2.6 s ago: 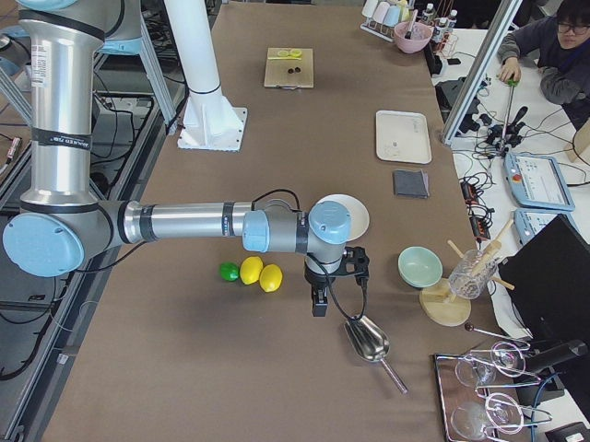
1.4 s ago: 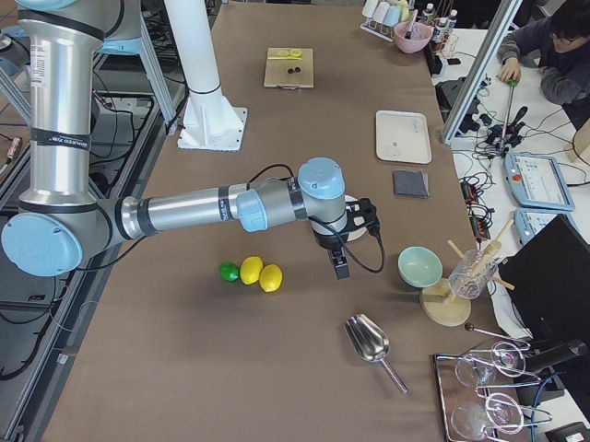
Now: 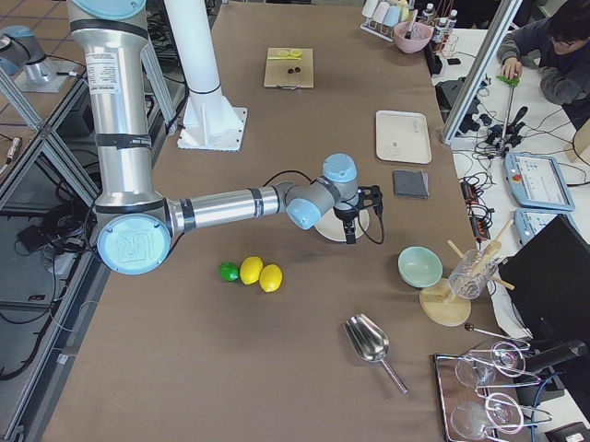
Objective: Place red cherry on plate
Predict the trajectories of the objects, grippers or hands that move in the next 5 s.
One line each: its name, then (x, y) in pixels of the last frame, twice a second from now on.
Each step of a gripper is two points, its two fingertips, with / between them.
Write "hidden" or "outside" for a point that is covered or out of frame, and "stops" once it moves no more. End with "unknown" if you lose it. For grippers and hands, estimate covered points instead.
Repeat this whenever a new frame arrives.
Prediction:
round white plate: (342, 218) (343, 216) (344, 214) (342, 191) (339, 150) (333, 132) (326, 126) (321, 122) stops
right gripper: (351, 244)/(350, 239) (346, 244)/(345, 239) (341, 243)/(341, 238) (335, 218)/(335, 213) (328, 173)/(328, 168) (323, 152)/(323, 147) (319, 144)/(319, 139) (323, 141)/(322, 136) (357, 164)/(356, 160) (373, 212)/(372, 209) (375, 231)/(374, 228)
left gripper: outside outside outside outside outside outside outside outside (323, 24)/(323, 21) (308, 51)/(308, 48) (298, 63)/(298, 60)

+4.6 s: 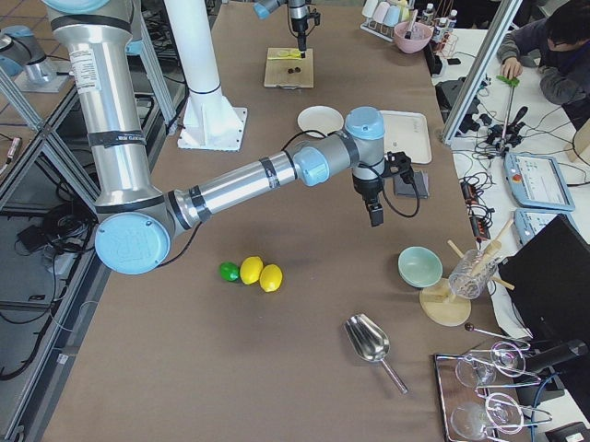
pair of dark red cherries: (294, 70) (294, 70) (294, 70) (298, 67) (303, 72) (307, 86) (311, 101) (311, 112) (308, 121) stops
right gripper: (377, 226)/(376, 222) (375, 232)/(374, 228) (375, 232)/(374, 229) (374, 234)/(373, 231) (370, 241)/(369, 237) (362, 252)/(361, 249) (354, 264)/(353, 260) (347, 272)/(347, 268) (340, 279)/(340, 275) (334, 296)/(334, 292) (328, 315)/(328, 312)
left gripper: (303, 58)/(303, 55) (297, 64)/(297, 62) (295, 69)/(295, 67) (299, 64)/(299, 62) (303, 68)/(303, 66) (307, 83)/(307, 81) (311, 97)/(311, 95) (313, 99)/(313, 97) (313, 96)/(313, 94) outside outside

